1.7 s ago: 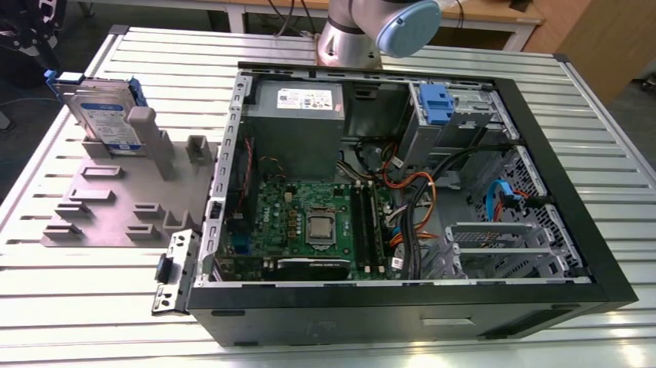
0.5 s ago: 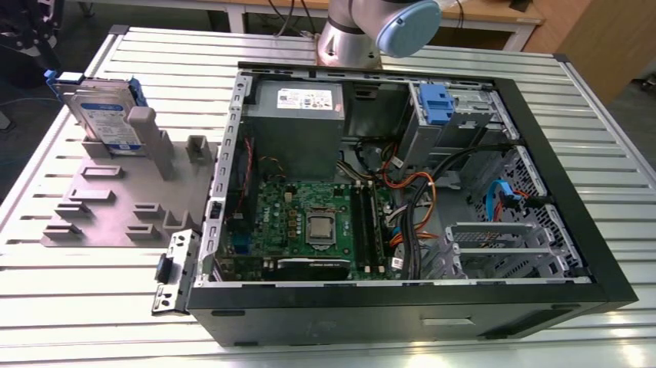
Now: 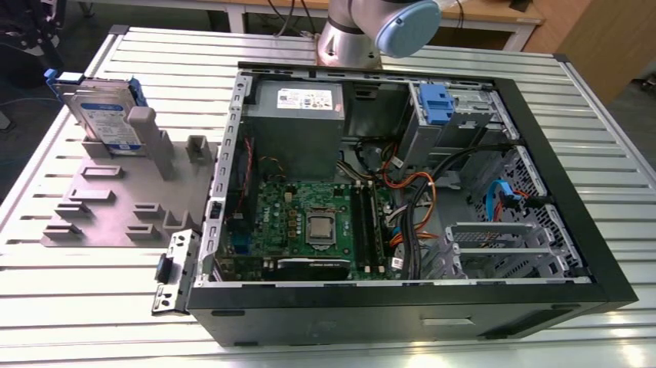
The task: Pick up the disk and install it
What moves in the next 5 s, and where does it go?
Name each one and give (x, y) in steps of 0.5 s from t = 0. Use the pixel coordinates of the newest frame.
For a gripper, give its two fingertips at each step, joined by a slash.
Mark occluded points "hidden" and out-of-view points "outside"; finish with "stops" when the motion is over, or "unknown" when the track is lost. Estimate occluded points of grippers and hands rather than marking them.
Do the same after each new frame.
gripper: (57, 65)/(57, 65) (64, 63)/(55, 69) (69, 61)/(51, 75) (72, 61)/(51, 80) (73, 65)/(55, 84) (73, 65)/(56, 85) (75, 64)/(58, 83) (77, 67)/(60, 86) (79, 71)/(63, 90) (80, 74)/(65, 93) (81, 76)/(66, 95)

